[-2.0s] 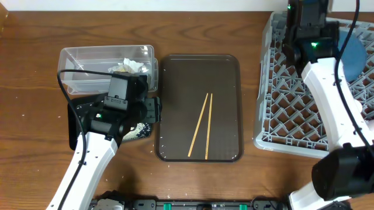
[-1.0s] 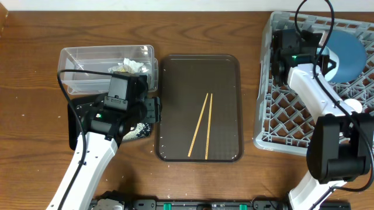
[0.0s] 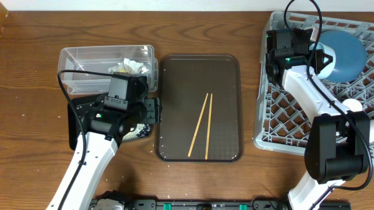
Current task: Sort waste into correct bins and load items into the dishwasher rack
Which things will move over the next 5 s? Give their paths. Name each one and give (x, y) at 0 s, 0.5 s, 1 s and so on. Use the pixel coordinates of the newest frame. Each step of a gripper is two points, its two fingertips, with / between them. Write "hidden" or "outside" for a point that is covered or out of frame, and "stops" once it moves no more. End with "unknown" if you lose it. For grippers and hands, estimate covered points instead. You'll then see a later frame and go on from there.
small light blue bowl: (324, 61) (318, 61) (312, 61) (307, 62) (300, 62) (294, 63) (287, 63) stops
robot's left gripper: (143, 106)/(161, 107) (143, 107)/(161, 107) (143, 107)/(161, 107) (143, 107)/(161, 108) (142, 108)/(161, 108) (142, 108)/(161, 108) (142, 108)/(161, 108) (141, 108)/(162, 108) (145, 112)/(166, 113) (127, 118)/(150, 116) (123, 119)/(146, 115)
robot's right gripper: (332, 58)/(332, 58) (331, 58)/(331, 58) (331, 55)/(331, 55) (300, 60)/(309, 57) (291, 65)/(308, 63) (311, 61)/(315, 61) (310, 72)/(310, 72) (307, 65)/(313, 67) (251, 76)/(267, 76) (209, 114)/(219, 111) (214, 123)/(216, 123)

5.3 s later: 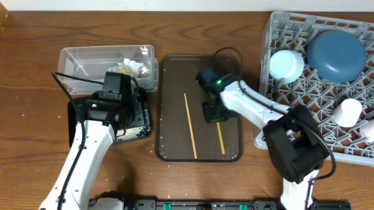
wooden chopstick: (218, 122) (256, 87) (293, 94) (299, 105) (295, 109) stops
wooden chopstick: (191, 126) (191, 126) (191, 126) (191, 126) (191, 126) (191, 126) (197, 124) (239, 94) (278, 81) (299, 91) (306, 97)
robot's right gripper: (219, 117)/(219, 117) (268, 81)/(268, 81) (312, 87)/(312, 87) (303, 92)/(312, 93) (254, 67)/(265, 66) (191, 114)/(201, 111) (196, 121)/(196, 121) (233, 89)/(233, 89) (299, 75)/(299, 75) (309, 85)/(309, 85) (303, 83)/(317, 85)

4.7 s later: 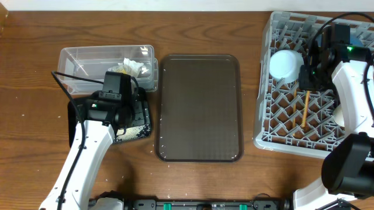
robot's left gripper: (123, 118)/(146, 114) (120, 112)/(148, 110) (107, 116)/(139, 114) (94, 131)/(129, 132) (93, 131)/(129, 132) (93, 131)/(129, 132) (94, 132)/(130, 132) (94, 132)/(130, 132) (94, 132)/(130, 132) (94, 132)/(130, 132) (96, 127)/(129, 125)
robot's right gripper: (307, 85)/(312, 86) (297, 74)/(313, 76) (301, 70)/(320, 74) (297, 105)/(331, 113) (289, 139)/(322, 149) (291, 135)/(324, 143) (291, 117)/(326, 120) (284, 118)/(316, 121) stops

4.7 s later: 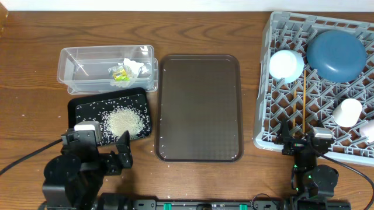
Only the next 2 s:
robot's left gripper: (91, 132)/(127, 132) (100, 122)/(131, 120) (102, 120)/(133, 118) stops

